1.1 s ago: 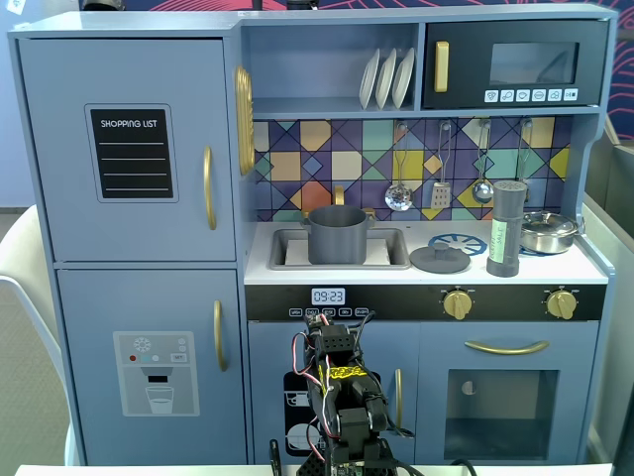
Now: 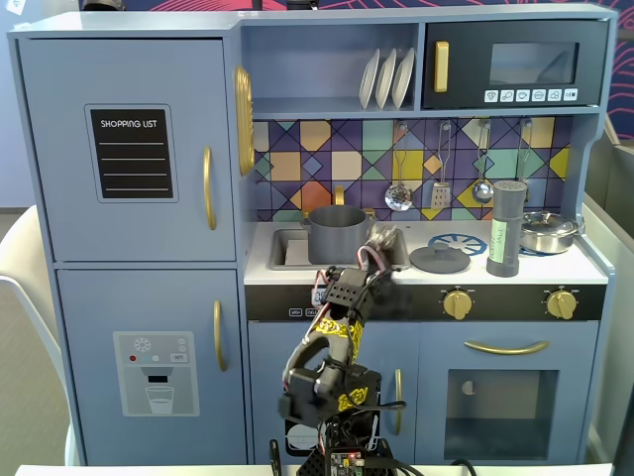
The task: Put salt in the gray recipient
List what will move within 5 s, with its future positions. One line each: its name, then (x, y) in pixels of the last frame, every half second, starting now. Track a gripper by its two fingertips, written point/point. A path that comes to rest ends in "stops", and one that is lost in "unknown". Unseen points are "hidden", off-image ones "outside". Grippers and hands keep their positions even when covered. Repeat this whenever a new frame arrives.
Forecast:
gray salt shaker: (506, 228) (506, 228) (506, 228) (506, 228) (501, 214) (434, 182) (352, 168) (308, 166) (298, 159) (302, 161) (345, 167)
black robot gripper: (407, 296)/(381, 288) (456, 268)/(425, 262) (505, 240)/(468, 236) (529, 226)/(489, 224) (520, 214)/(485, 209) (444, 192)/(429, 169) (354, 183)/(361, 153) (306, 182)/(324, 154) (296, 175)/(313, 146) (299, 176)/(318, 147) (347, 180)/(352, 156)

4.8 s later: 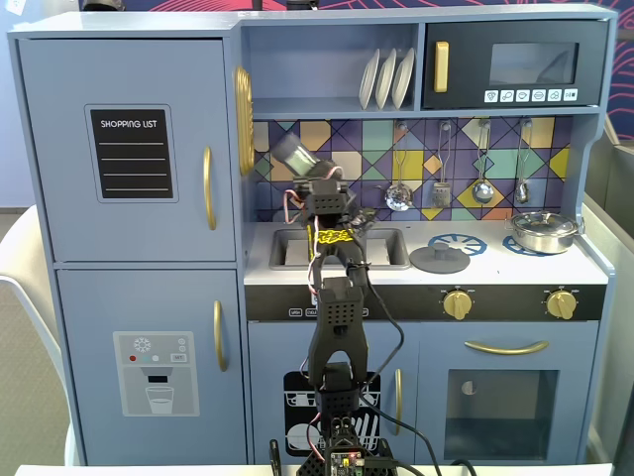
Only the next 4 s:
gray salt shaker: (315, 174) (389, 158) (485, 182) (510, 220) (508, 227) (503, 228) stops
black robot gripper: (311, 186)/(331, 162) (400, 170)/(385, 148) (507, 178)/(469, 174) (532, 214)/(493, 212) (531, 221)/(492, 219) (525, 221)/(487, 220) (507, 245)/(474, 238) (403, 296)/(386, 294) (340, 327)/(334, 327)

